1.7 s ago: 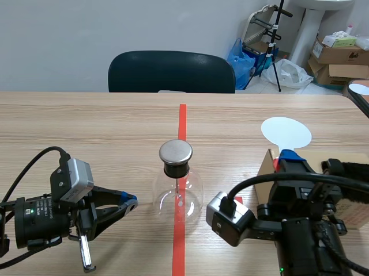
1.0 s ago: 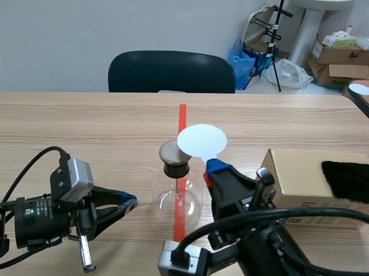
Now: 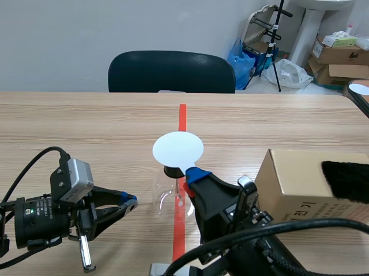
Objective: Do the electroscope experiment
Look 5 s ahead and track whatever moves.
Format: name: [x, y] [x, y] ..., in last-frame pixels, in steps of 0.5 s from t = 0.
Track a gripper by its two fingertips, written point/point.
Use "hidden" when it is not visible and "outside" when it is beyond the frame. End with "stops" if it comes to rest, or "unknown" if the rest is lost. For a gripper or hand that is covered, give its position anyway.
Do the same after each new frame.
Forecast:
white paddle with red-taped handle: [180, 157] [180, 157] [221, 145] [274, 139] [252, 143] [211, 150] [185, 155] [181, 157] [187, 155] [231, 142] [279, 138]
robot's right gripper: [193, 178]/[193, 178] [193, 178]/[193, 178] [224, 167]/[224, 166] [278, 162]/[278, 161] [281, 162]/[281, 162] [226, 167]/[226, 166] [192, 179]/[192, 178] [192, 179]/[192, 178] [193, 179]/[193, 178] [240, 164]/[240, 163] [281, 162]/[281, 162]

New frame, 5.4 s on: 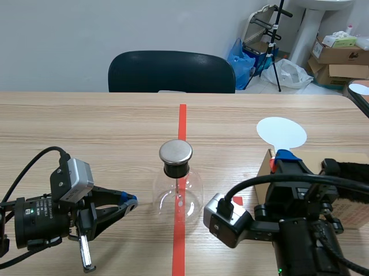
white paddle with red-taped handle: [282, 139] [282, 139] [282, 139] [282, 139] [282, 139] [282, 139] [282, 139] [281, 139] [288, 143] [296, 156] [299, 172]
robot's left gripper: [138, 199]/[138, 199] [138, 199]/[138, 199] [138, 199]/[138, 199] [136, 200]/[136, 200] [136, 199]/[136, 199] [136, 199]/[136, 199] [136, 199]/[136, 199] [136, 199]/[136, 199] [134, 199]/[134, 199] [98, 224]/[98, 224] [62, 235]/[62, 235]
robot's right gripper: [281, 163]/[281, 162] [281, 163]/[281, 162] [281, 163]/[281, 162] [281, 163]/[281, 162] [281, 163]/[281, 162] [281, 163]/[281, 162] [281, 163]/[281, 162] [281, 163]/[281, 162] [284, 159]/[284, 159] [305, 169]/[305, 168] [319, 193]/[320, 192]

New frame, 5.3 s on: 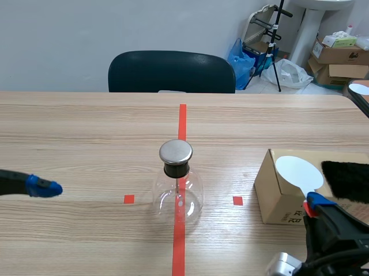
robot's left gripper: [62, 199]/[64, 268] [56, 174]/[61, 271] [56, 174]/[63, 267] [55, 172]/[63, 260] [55, 173]/[64, 261] [55, 172]/[63, 260] stops
robot's right gripper: [313, 203]/[313, 203] [320, 202]/[321, 201] [315, 208]/[315, 207] [310, 211]/[311, 210] [300, 228]/[331, 191] stops

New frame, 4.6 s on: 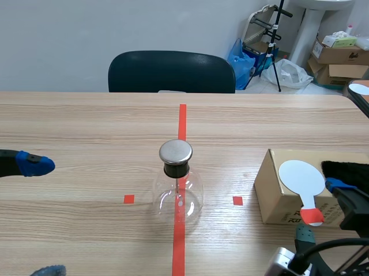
robot's left gripper: [54, 170]/[62, 258] [54, 170]/[62, 258] [54, 170]/[62, 258] [54, 170]/[62, 258] [54, 170]/[62, 258] [43, 150]/[68, 215] [39, 82]/[96, 117] [44, 89]/[101, 124] [44, 90]/[102, 129] stops
robot's right gripper: [301, 228]/[334, 190] [301, 228]/[334, 190] [301, 228]/[334, 190] [303, 228]/[336, 190] [326, 252]/outside [338, 205]/outside [301, 185]/outside [260, 164]/[318, 115] [260, 170]/[315, 120] [260, 170]/[315, 119] [261, 173]/[315, 123]

